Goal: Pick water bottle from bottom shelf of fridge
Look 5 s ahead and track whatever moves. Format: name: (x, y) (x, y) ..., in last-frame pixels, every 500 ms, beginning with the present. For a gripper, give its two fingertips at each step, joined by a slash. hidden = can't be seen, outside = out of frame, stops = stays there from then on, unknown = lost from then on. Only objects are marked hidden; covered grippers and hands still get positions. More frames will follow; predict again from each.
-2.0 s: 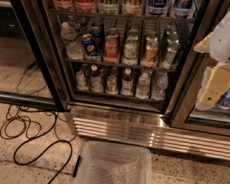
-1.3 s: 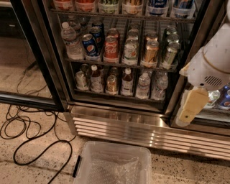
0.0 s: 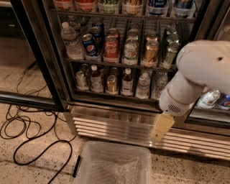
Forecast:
robot gripper: (153, 143)/(162, 99) (143, 146)/(154, 105) (141, 147)/(154, 106) (136, 142)/(153, 106) (131, 138)/(152, 105) (129, 131)/(153, 102) (129, 123)/(157, 98) (128, 121)/(156, 97) (126, 119)/(155, 96) (131, 111)/(160, 94) (136, 105)/(164, 91)

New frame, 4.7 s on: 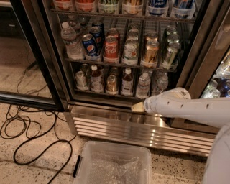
robot gripper: (132, 109)/(161, 93) (137, 103)/(165, 90) (143, 100)/(170, 88) (145, 99)/(171, 88) (146, 97)/(172, 88) (146, 95)/(172, 88) (147, 93)/(172, 87) (148, 92)/(172, 87) (148, 90)/(172, 86) (149, 88)/(171, 86) (149, 87)/(171, 85)

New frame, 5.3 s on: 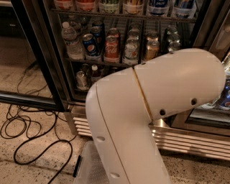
robot gripper: (149, 86)/(171, 85) (150, 85)/(170, 84) (151, 84)/(170, 84) (151, 84)/(169, 83) (152, 83)/(169, 83) (154, 82)/(167, 83) (155, 82)/(166, 82) stops

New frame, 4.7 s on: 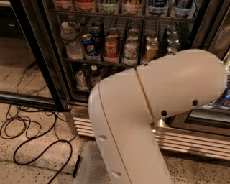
clear plastic water bottle: hidden hidden hidden hidden (159, 86) (160, 87) (160, 87) (160, 88) (160, 88) (159, 93) (159, 98)
robot gripper: (156, 81)/(166, 82) (155, 80)/(166, 81) (155, 80)/(166, 80) (155, 79)/(166, 79) (156, 77)/(166, 78) (156, 78)/(166, 79) (156, 79)/(166, 79) (155, 79)/(166, 79) (155, 79)/(166, 79) (156, 83)/(167, 83) (157, 87)/(168, 86)

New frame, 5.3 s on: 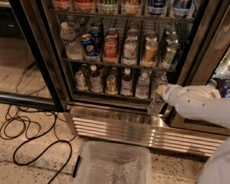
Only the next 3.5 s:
clear plastic water bottle: (158, 102) (160, 110) (161, 112) (161, 119) (161, 129) (160, 137) (151, 140) (139, 145)
robot gripper: (158, 89)/(168, 89) (161, 97)/(172, 97) (162, 100)/(172, 100) (161, 107)/(172, 106) (162, 116)/(172, 115) (161, 123)/(171, 122) (152, 127)/(162, 126) (140, 131)/(150, 131)

